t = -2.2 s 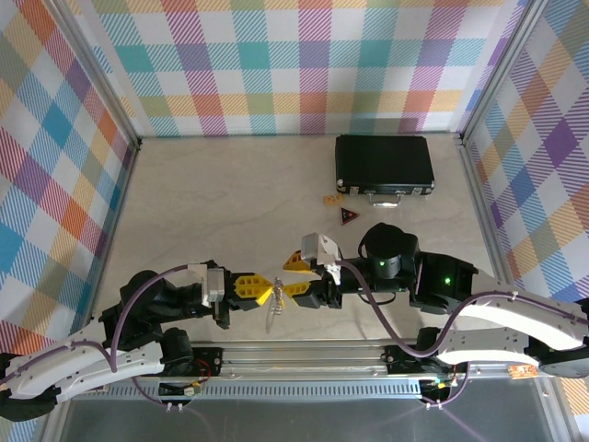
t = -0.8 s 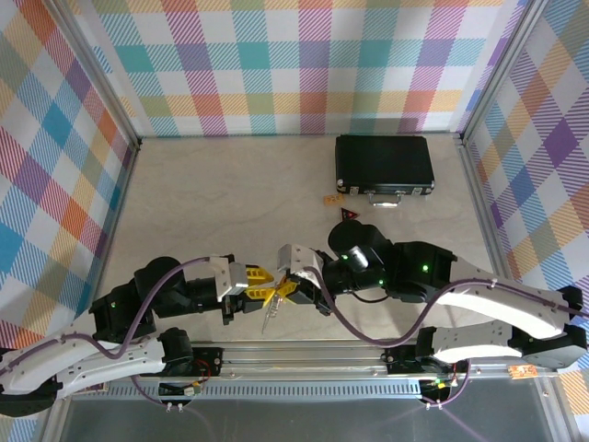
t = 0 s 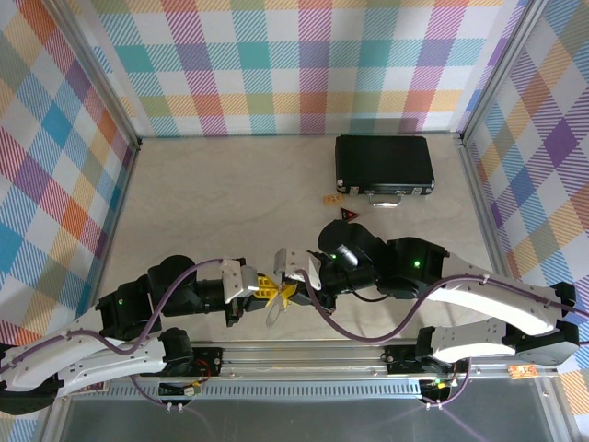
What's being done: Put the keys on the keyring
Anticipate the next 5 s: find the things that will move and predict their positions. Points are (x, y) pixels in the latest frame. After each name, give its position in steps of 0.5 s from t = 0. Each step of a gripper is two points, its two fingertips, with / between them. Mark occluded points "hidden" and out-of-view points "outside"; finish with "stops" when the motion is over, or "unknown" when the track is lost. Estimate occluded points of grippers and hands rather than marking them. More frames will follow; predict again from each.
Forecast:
robot's right gripper: (284, 294)/(284, 294) (277, 295)/(277, 289) (278, 289)/(279, 282) (280, 286)/(280, 286) (283, 288)/(283, 288) (281, 292)/(282, 284) (284, 293)/(285, 283) (285, 291)/(285, 291) stops

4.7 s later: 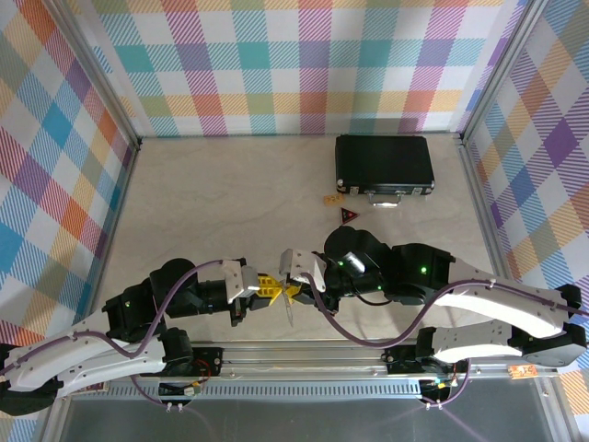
robot's left gripper: (282, 287)/(283, 288) (280, 288)/(280, 289) (281, 287)/(281, 288) (282, 289)/(282, 289) (282, 290)/(282, 291) (281, 277)/(283, 285) (283, 283)/(284, 285) (279, 286)/(280, 287) (281, 285)/(281, 286) (281, 286)/(281, 286) (280, 274)/(284, 286)

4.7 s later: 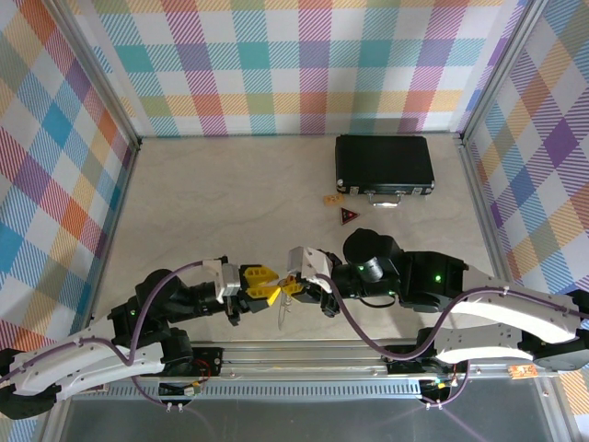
robot's left gripper: (280, 277)/(282, 287) (282, 277)/(284, 285) (283, 284)/(283, 284) (277, 284)/(277, 284) (278, 288)/(278, 288) (278, 288)/(278, 289) (279, 289)/(279, 290) (279, 289)/(279, 290) (279, 290)/(279, 291) (277, 285)/(278, 291) (284, 282)/(285, 289)
robot's right gripper: (285, 288)/(285, 288) (286, 288)/(286, 288) (285, 288)/(285, 288) (282, 290)/(283, 282) (285, 287)/(285, 287) (282, 293)/(282, 293) (283, 302)/(285, 284) (288, 296)/(289, 284) (284, 296)/(284, 292) (284, 294)/(284, 294) (288, 292)/(288, 292)

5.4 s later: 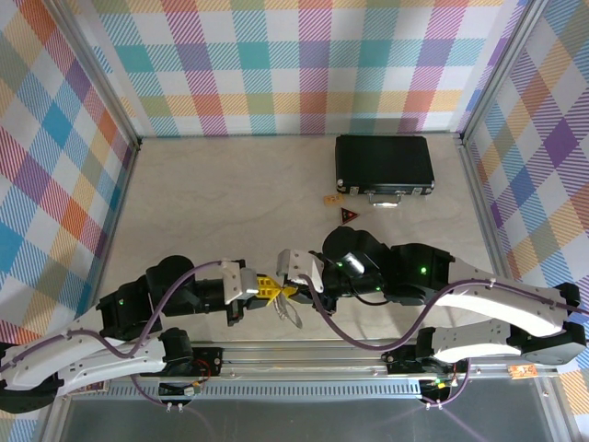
metal plate with keyrings: (287, 309) (280, 313) (280, 312) (279, 315) (279, 316) (279, 314) (278, 311) (283, 312) (282, 311) (279, 308) (273, 306)
robot's right gripper: (285, 290)/(285, 290) (287, 293)/(287, 288) (290, 300)/(290, 286) (287, 296)/(287, 292) (286, 296)/(286, 296) (283, 298)/(283, 298) (288, 305)/(289, 285) (287, 301)/(289, 287) (281, 303)/(283, 288) (279, 301)/(280, 291) (276, 297)/(276, 295)

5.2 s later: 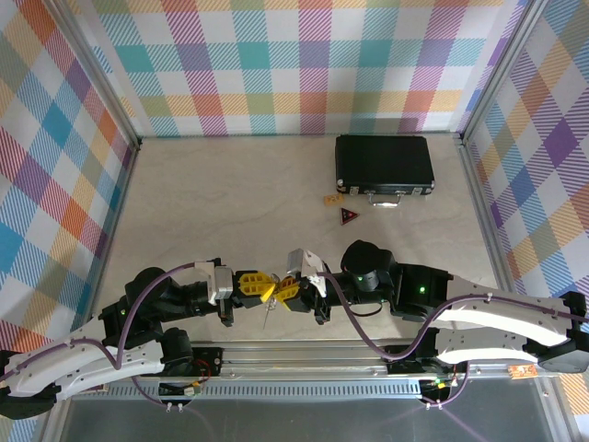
metal plate with keyrings: (271, 305) (276, 308) (277, 310) (288, 311) (281, 311) (278, 310) (279, 306) (281, 302) (288, 287) (296, 266) (290, 253)
key with yellow tag: (281, 296) (283, 294) (283, 293) (287, 294) (286, 294) (286, 294) (287, 288) (288, 282) (293, 272) (299, 256) (295, 241)
robot's left gripper: (276, 283)/(276, 284) (277, 283)/(277, 284) (281, 290)/(281, 291) (282, 292)/(282, 293) (275, 286)/(275, 286) (279, 287)/(279, 288) (279, 289)/(279, 290) (282, 282)/(283, 283) (278, 274)/(283, 290) (247, 258)/(267, 291) (245, 256)/(269, 286)
robot's right gripper: (276, 296)/(276, 295) (279, 293)/(279, 293) (281, 291)/(281, 291) (283, 292)/(283, 292) (284, 294)/(284, 294) (285, 295)/(285, 295) (287, 293)/(287, 293) (293, 282)/(293, 282) (299, 265)/(299, 265) (298, 248)/(298, 248) (292, 230)/(292, 230)

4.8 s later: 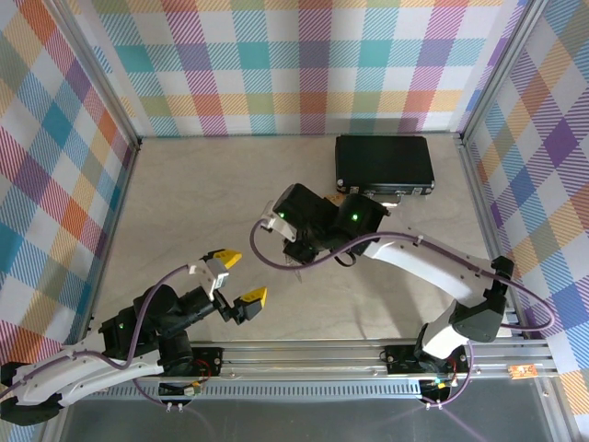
metal plate with keyrings: (294, 260) (283, 242) (280, 229) (268, 230) (272, 235) (276, 239) (281, 253) (284, 263) stops
key with yellow tag: (297, 249) (291, 228) (287, 216) (280, 218) (283, 239) (287, 261) (294, 277) (300, 296) (302, 302) stops
robot's right gripper: (293, 239)/(293, 239) (287, 223)/(287, 223) (279, 209)/(279, 209) (270, 210)/(270, 210) (275, 229)/(275, 229) (282, 258)/(282, 258) (289, 276)/(289, 276) (298, 295)/(298, 295) (300, 303)/(300, 303) (302, 305)/(305, 304) (307, 304)/(321, 299)

